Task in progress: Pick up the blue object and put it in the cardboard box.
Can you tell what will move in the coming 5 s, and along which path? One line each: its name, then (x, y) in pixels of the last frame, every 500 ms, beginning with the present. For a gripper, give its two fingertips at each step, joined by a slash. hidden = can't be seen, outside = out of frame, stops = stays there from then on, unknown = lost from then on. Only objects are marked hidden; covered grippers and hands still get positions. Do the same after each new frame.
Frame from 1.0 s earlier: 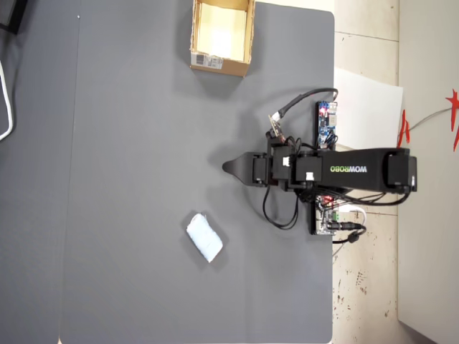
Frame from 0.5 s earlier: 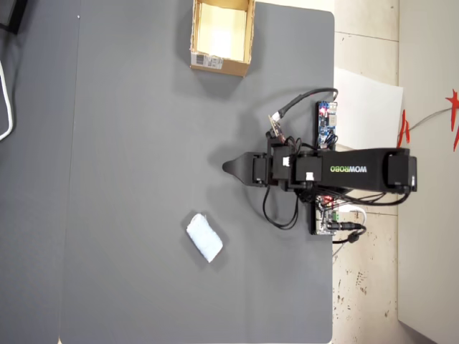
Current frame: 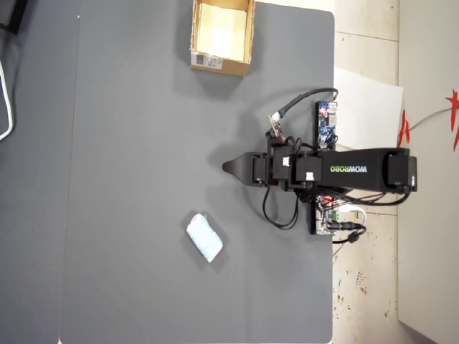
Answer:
light blue rolled cloth: (205, 238) (205, 238) (205, 238) (205, 238) (205, 238) (205, 238) (204, 239) (203, 240) (207, 234) (206, 220) (209, 188)
black robot gripper: (222, 167)/(225, 168) (222, 167)/(225, 168) (222, 167)/(225, 168) (222, 176)/(225, 176) (226, 211)/(229, 209) (223, 239)/(227, 234) (210, 247)/(222, 237) (198, 256)/(217, 241) (203, 248)/(215, 241) (199, 237)/(211, 231) (200, 201)/(209, 199)

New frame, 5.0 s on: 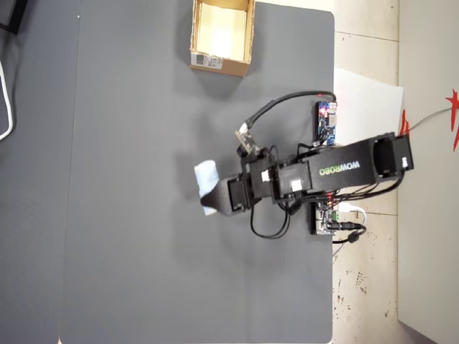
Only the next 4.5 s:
light blue rolled cloth: (209, 188) (216, 133) (228, 63) (233, 33) (227, 15) stops
black robot gripper: (200, 201)/(209, 199) (204, 140)/(212, 142) (218, 54)/(224, 65) (224, 19)/(230, 38) (224, 0)/(229, 33) (206, 37)/(214, 60) (203, 140)/(207, 142) (210, 151)/(213, 152) (216, 161)/(219, 161) (223, 171)/(226, 171)

